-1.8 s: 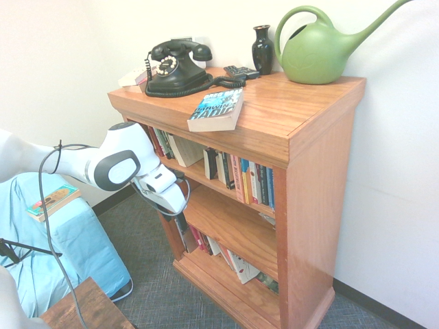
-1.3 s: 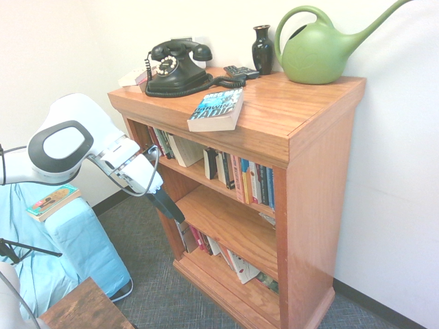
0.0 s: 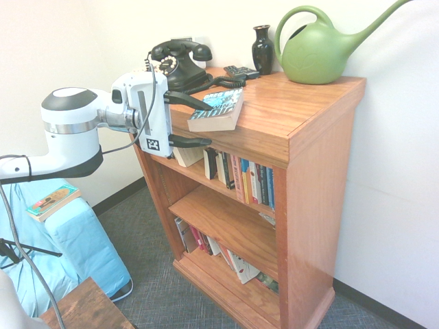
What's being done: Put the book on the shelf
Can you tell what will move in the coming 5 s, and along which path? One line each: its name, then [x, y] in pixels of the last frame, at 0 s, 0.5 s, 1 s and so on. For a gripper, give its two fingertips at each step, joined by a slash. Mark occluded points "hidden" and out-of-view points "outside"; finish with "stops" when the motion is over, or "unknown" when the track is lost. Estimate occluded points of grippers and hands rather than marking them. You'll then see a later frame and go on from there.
blue paperback book: [217, 110] [217, 110] [217, 110] [218, 109] [199, 112] [168, 117] [150, 131] [154, 157] [157, 182] [177, 186] [176, 178]
gripper: [208, 109]/[209, 139] [220, 97]/[219, 128] [227, 97]/[226, 128] [229, 102]/[228, 128] [228, 113]/[228, 124] [215, 114]/[214, 121] [129, 165]/[128, 168] [131, 202]/[129, 202] [155, 205]/[152, 205] [180, 209]/[176, 209] [172, 196]/[168, 196]

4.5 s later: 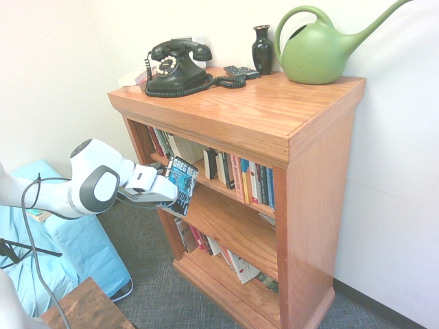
blue paperback book: [177, 186] [176, 178] [174, 169] [173, 161] [178, 161] [182, 160] [182, 158] [183, 158] stops
gripper: [180, 209]/[176, 209] [172, 196]/[168, 196] [170, 184]/[167, 185] [174, 181]/[170, 180] [177, 180]/[174, 179] [183, 178]/[180, 178] [183, 175]/[179, 175] [184, 175]/[181, 175] [184, 173]/[181, 173] [186, 170]/[183, 170] [188, 169]/[184, 169]

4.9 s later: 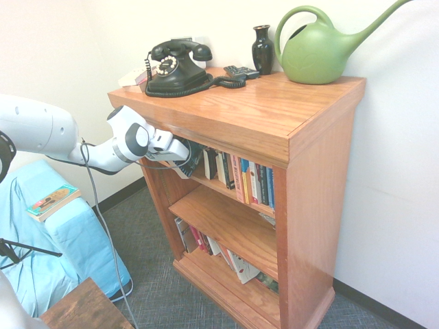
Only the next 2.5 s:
gripper: [188, 169]/[184, 169] [188, 169]/[184, 169] [189, 169]/[184, 169] [193, 170]/[181, 169] [192, 170]/[177, 170] [174, 176]/[159, 176]

